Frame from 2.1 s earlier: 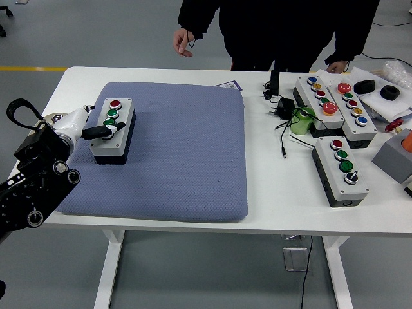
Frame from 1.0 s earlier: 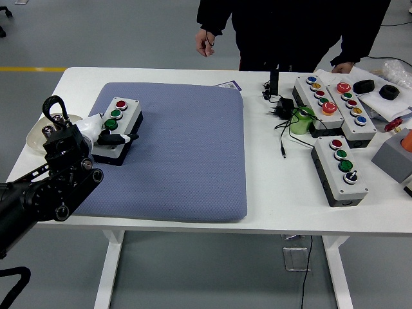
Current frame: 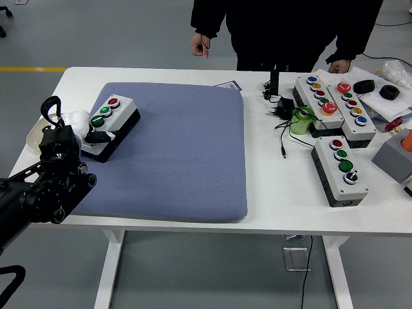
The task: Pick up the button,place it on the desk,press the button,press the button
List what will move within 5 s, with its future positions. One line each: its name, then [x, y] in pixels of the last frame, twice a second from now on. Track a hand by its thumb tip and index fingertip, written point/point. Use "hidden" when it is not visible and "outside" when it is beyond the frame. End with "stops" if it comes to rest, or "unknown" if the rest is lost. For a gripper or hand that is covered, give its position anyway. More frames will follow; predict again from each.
grey push-button control box: [109, 128] [127, 122] [148, 134] [165, 149] [158, 163] stops
white and black robot hand: [118, 134]/[92, 115] [135, 122]/[111, 107] [152, 137]/[136, 115] [165, 154]/[158, 128] [162, 151]/[151, 138] [160, 123]/[149, 126] [162, 140]/[155, 138] [162, 149]/[168, 129] [171, 159]/[176, 115] [170, 155]/[175, 104] [159, 165]/[175, 120]
human hand on the left: [207, 58]/[200, 55] [237, 40]/[238, 44] outside outside outside outside outside outside outside outside outside

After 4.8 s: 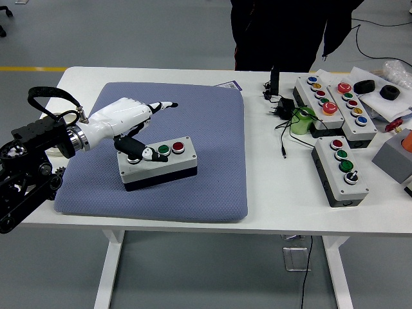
white and black robot hand: [167, 160]/[178, 105] [145, 173]/[171, 142] [153, 158]/[171, 148] [150, 157]/[167, 147] [146, 158]/[163, 147] [145, 157]/[162, 147] [154, 150]/[172, 139] [159, 152]/[176, 142] [160, 156]/[176, 146] [158, 157]/[174, 146] [154, 99]/[152, 77]

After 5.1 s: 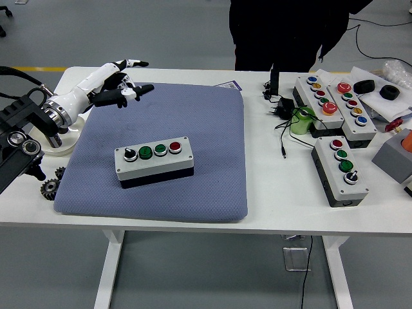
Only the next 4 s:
grey push-button control box: [154, 162] [154, 162] [154, 162] [137, 139] [115, 137] [115, 133] stops
white and black robot hand: [153, 87]/[148, 64] [46, 17]/[61, 28] [28, 26]/[48, 38] [27, 31]/[49, 42] [19, 33]/[41, 44] [12, 35]/[34, 46] [17, 37]/[37, 48] [20, 37]/[40, 48] [22, 35]/[39, 46]
human hand on the left: outside outside [174, 53]/[167, 62] [160, 45]/[152, 51] [147, 50]/[144, 54] [142, 47]/[138, 51] [147, 52]/[139, 55] [167, 66]/[161, 70] [214, 52]/[207, 60]
human hand on the right: outside [353, 18]/[351, 24] [209, 83]/[211, 98] [155, 96]/[168, 116] [121, 102]/[139, 126] [118, 98]/[135, 120] [127, 73]/[148, 104] [239, 21]/[234, 38] [326, 46]/[329, 52]

